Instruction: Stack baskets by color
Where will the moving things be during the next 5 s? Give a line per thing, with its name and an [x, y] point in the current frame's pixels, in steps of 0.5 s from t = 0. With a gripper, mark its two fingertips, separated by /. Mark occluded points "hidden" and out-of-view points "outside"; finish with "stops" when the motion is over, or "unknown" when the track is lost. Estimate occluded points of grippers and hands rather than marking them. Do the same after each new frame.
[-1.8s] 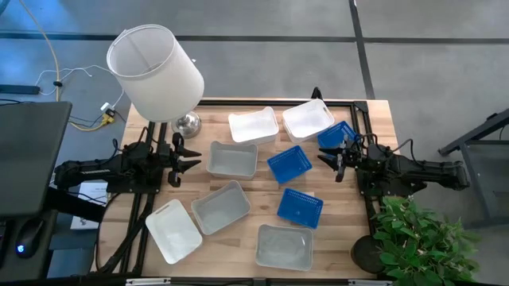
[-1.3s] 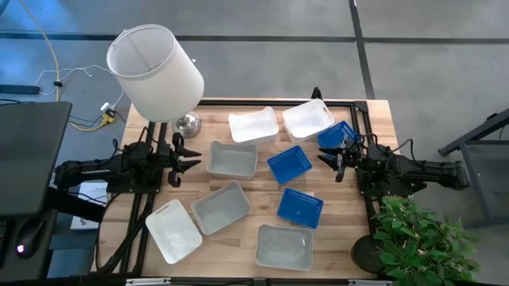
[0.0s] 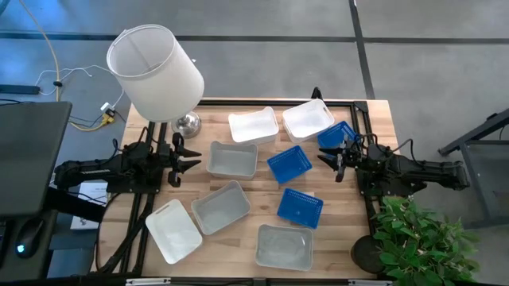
robot's right gripper: [317, 156]/[319, 150] [317, 155]/[319, 149] [318, 151]/[320, 145] [318, 151]/[320, 146] [326, 141]/[327, 135] [325, 120]/[330, 112] [326, 126]/[335, 117] [331, 146]/[342, 139] [322, 151]/[332, 145] [321, 153]/[331, 147] [325, 151]/[329, 148]

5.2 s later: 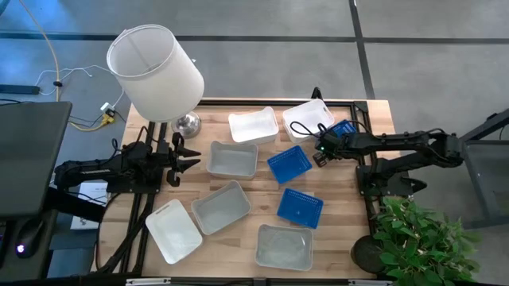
blue perforated basket: [338, 137] [340, 128] [328, 128] [314, 135] [308, 140] [307, 142] [305, 144] [302, 149] [297, 155] [293, 159] [291, 160]
robot's right gripper: [327, 150]/[327, 150] [328, 145]/[328, 145] [314, 144]/[314, 144] [303, 154]/[303, 154] [295, 159]/[295, 159] [292, 162]/[292, 162] [290, 162]/[290, 162] [288, 163]/[288, 163] [285, 171]/[285, 171] [279, 173]/[279, 173] [279, 173]/[279, 173]

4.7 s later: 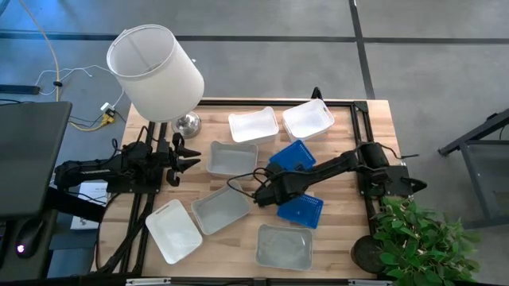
robot's right gripper: [279, 174]/[279, 174] [278, 175]/[278, 175] [278, 176]/[278, 176] [276, 176]/[279, 173] [275, 177]/[285, 168] [278, 175]/[287, 166] [305, 161]/[306, 161] [301, 159]/[301, 159] [300, 156]/[300, 156] [299, 157]/[299, 157] [298, 166]/[298, 166]

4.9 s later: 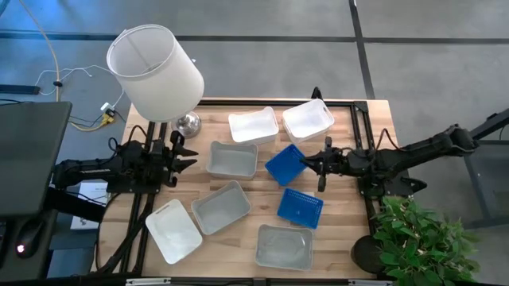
blue perforated basket: [300, 208] [300, 208] [300, 208] [300, 208] [301, 210] [306, 217] [307, 214] [307, 205] [300, 188] [290, 174] [285, 165]
grey plastic basket: [284, 247] [284, 247] [284, 247] [284, 247] [284, 249] [285, 259] stops
robot's left gripper: [197, 154]/[197, 160] [197, 154]/[197, 160] [197, 154]/[197, 160] [198, 154]/[197, 159] [198, 153]/[197, 159] [198, 153]/[197, 159] [198, 153]/[197, 158] [198, 151]/[197, 157] [198, 152]/[197, 157] [201, 151]/[201, 156] [217, 153]/[216, 159]
robot's right gripper: [298, 160]/[298, 160] [300, 182]/[302, 177] [318, 207]/[331, 203] [318, 212]/[328, 210] [318, 207]/[322, 206] [321, 205]/[322, 205] [322, 203]/[322, 203] [323, 190]/[323, 190] [313, 170]/[313, 170] [297, 153]/[297, 153] [294, 145]/[294, 145]

